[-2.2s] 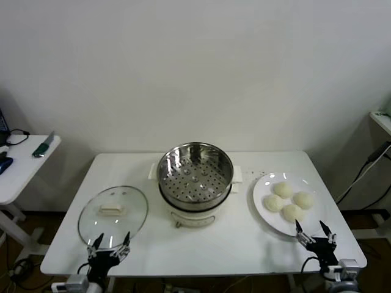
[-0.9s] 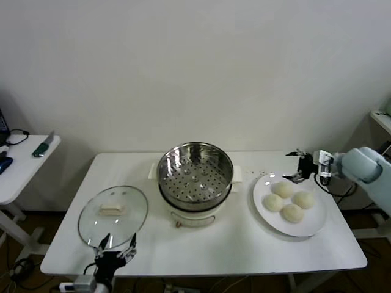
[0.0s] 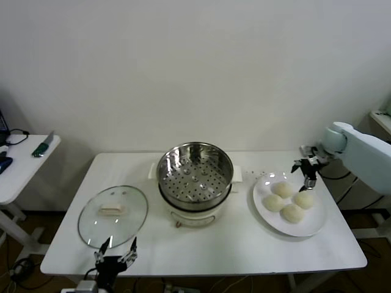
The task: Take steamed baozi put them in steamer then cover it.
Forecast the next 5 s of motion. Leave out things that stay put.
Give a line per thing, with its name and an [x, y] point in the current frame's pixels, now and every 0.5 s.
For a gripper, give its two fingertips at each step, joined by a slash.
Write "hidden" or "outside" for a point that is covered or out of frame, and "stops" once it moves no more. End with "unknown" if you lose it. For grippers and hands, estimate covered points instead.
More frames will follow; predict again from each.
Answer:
white baozi: [282, 190] [282, 190] [282, 190] [282, 186] [277, 174] [247, 144] [211, 151] [198, 162] [196, 163] stops
robot's right gripper: [294, 174]/[301, 193] [288, 178]/[294, 196] [284, 180]/[289, 198] [283, 181]/[288, 195] [280, 164]/[286, 177] [245, 132]/[257, 144] [203, 149]/[220, 155] [191, 158]/[208, 162] [191, 159]/[207, 163] [188, 157]/[207, 162] [203, 142]/[223, 152]

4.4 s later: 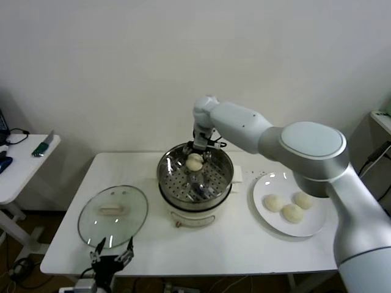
white baozi: [273, 203] [273, 203] [273, 203] [273, 203] [273, 203] [273, 203] [272, 201] [271, 189] [256, 157] [211, 153] [184, 165]
robot's right gripper: [188, 158]/[206, 163] [196, 145]/[217, 153] [248, 146]/[264, 162] [276, 171]/[286, 191] [277, 186]/[284, 206] [275, 191]/[280, 211] [274, 193]/[278, 209] [273, 182]/[278, 199] [258, 145]/[263, 163] [205, 142]/[212, 161] [183, 157]/[190, 174]

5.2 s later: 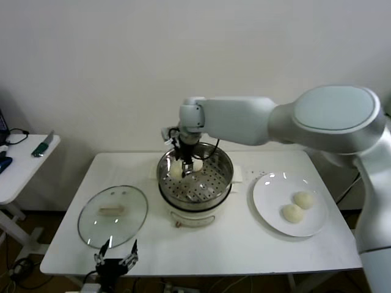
white baozi: [293, 213] [293, 213] [293, 213] [293, 213] [293, 213] [293, 213] [292, 213] [291, 213] [284, 194] [265, 178] [234, 183]
robot's left gripper: [109, 238]/[135, 238] [108, 239]/[135, 238] [109, 239]/[136, 238] [110, 238]/[137, 238] [111, 237]/[138, 237] [111, 239]/[137, 239] [110, 243]/[137, 243] [111, 243]/[137, 243] stops
robot's right gripper: [180, 161]/[186, 177] [178, 165]/[183, 181] [178, 162]/[185, 181] [212, 154]/[220, 173] [270, 166]/[278, 187] [292, 187]/[300, 208] [294, 199]/[301, 220] [292, 204]/[298, 223] [290, 195]/[297, 212] [254, 152]/[268, 168] [203, 164]/[224, 172]

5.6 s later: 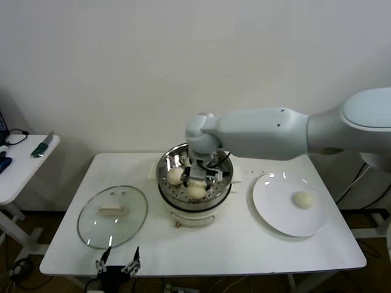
white baozi: [303, 200] [303, 200] [303, 200] [303, 200] [303, 200] [303, 200] [302, 200] [302, 200] [302, 199] [303, 198] [299, 179]
robot's right gripper: [188, 186]/[209, 190] [185, 192]/[204, 196] [179, 188]/[202, 194] [200, 164]/[224, 174] [270, 145]/[287, 163] [304, 168]/[315, 187] [307, 184]/[314, 203] [302, 189]/[308, 208] [303, 190]/[310, 209] [304, 192]/[309, 208] [301, 172]/[307, 188]

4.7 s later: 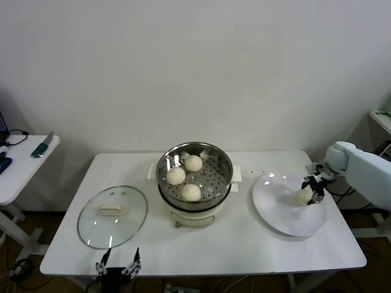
white baozi: [304, 197] [288, 168] [245, 145] [227, 160] [213, 172] [212, 176] stops
robot's left gripper: [110, 247]/[137, 246] [110, 244]/[137, 244] [109, 244]/[136, 243] [106, 244]/[133, 244] [104, 245]/[131, 244] [104, 245]/[131, 244] [103, 243]/[131, 243] [100, 236]/[128, 235] [97, 225]/[126, 225] [93, 216]/[122, 218] [88, 208]/[117, 212]
robot's right gripper: [305, 189]/[310, 205] [290, 157]/[297, 174] [246, 137]/[253, 155] [217, 154]/[223, 171] [214, 165]/[220, 181] [212, 166]/[219, 184] [211, 151]/[216, 171] [212, 118]/[205, 139] [260, 111]/[242, 125] [304, 147]/[282, 154] [314, 194]/[290, 197]

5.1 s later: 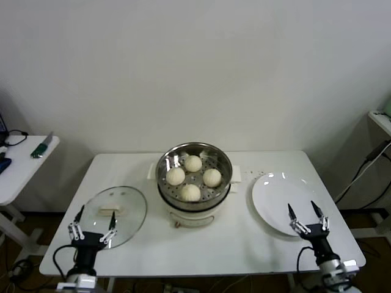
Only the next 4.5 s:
glass lid with cream handle: [113, 217] [113, 217] [113, 217] [113, 217] [113, 217] [113, 217] [112, 217] [105, 201] [100, 185] [106, 175]
robot's left gripper: [85, 206]/[115, 211] [86, 201]/[106, 213] [96, 204]/[105, 218] [99, 200]/[106, 214] [101, 195]/[108, 209] [102, 195]/[108, 207] [107, 199]/[109, 204] [104, 192]/[105, 193] [88, 167]/[89, 169] [105, 153]/[106, 155]
robot's right gripper: [312, 201]/[289, 203] [306, 217]/[283, 218] [307, 221]/[284, 221] [307, 223]/[284, 222] [307, 223]/[284, 222] [308, 223]/[285, 222] [308, 223]/[285, 222] [307, 222]/[284, 221] [311, 221]/[287, 221] [310, 218]/[285, 219]

